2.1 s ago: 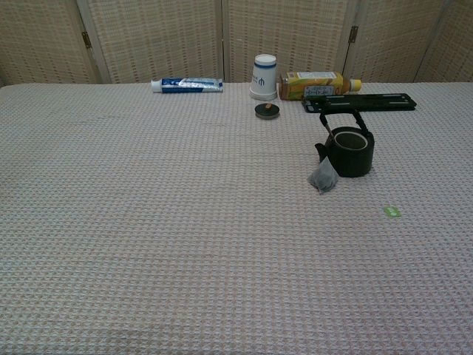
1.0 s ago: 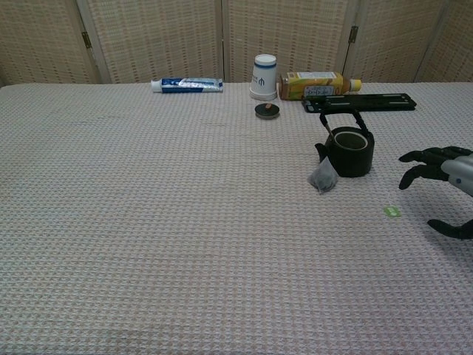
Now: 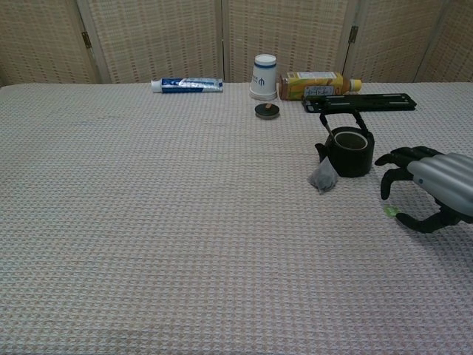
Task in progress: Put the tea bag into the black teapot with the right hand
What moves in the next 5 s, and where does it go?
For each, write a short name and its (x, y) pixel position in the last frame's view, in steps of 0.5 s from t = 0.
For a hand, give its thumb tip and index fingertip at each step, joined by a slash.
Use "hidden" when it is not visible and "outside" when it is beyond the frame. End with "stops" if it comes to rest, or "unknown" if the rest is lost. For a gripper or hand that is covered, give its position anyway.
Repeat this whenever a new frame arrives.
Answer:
pyramid tea bag with green tag: (324, 176) (324, 176) (324, 176) (324, 176) (324, 176) (324, 176) (314, 177) (333, 144) (343, 101) (330, 107) (384, 120)
right robot hand: (397, 215)/(384, 198) (395, 218)/(383, 203) (394, 218)/(391, 212) (400, 207)/(401, 203) (397, 186)/(398, 182) (388, 163)/(390, 158) (364, 112)/(367, 108) (344, 53)/(347, 48) (358, 1)/(360, 0) (375, 13)/(379, 8) (395, 18)/(398, 13)

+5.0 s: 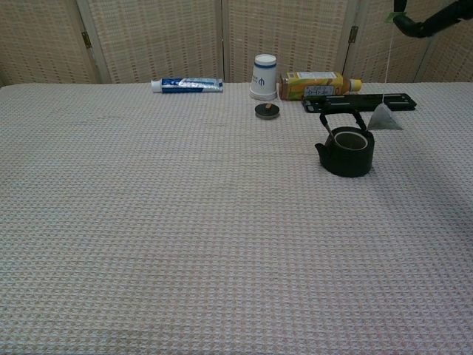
pyramid tea bag with green tag: (384, 120) (375, 126) (371, 132) (353, 135) (351, 138) (352, 138) stops
right robot hand: (395, 18)/(398, 13) (400, 39)/(403, 34) (391, 50)/(394, 45) (381, 56)/(384, 52) (383, 80)/(378, 68) (405, 99)/(373, 63) (430, 83)/(399, 79) (455, 95)/(390, 112) (471, 100)/(371, 120) (457, 112)/(361, 130) (438, 125)/(349, 142)

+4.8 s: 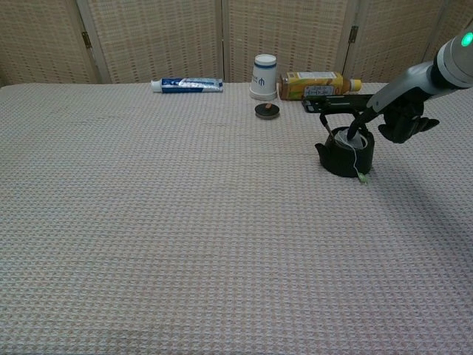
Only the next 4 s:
right robot hand: (439, 122)/(349, 139) (436, 129)/(349, 146) (441, 122)/(351, 140) (446, 113)/(352, 128) (440, 121)/(349, 135) (435, 129)/(349, 145) (447, 118)/(355, 127) (471, 106)/(393, 84) (472, 137)/(467, 99)

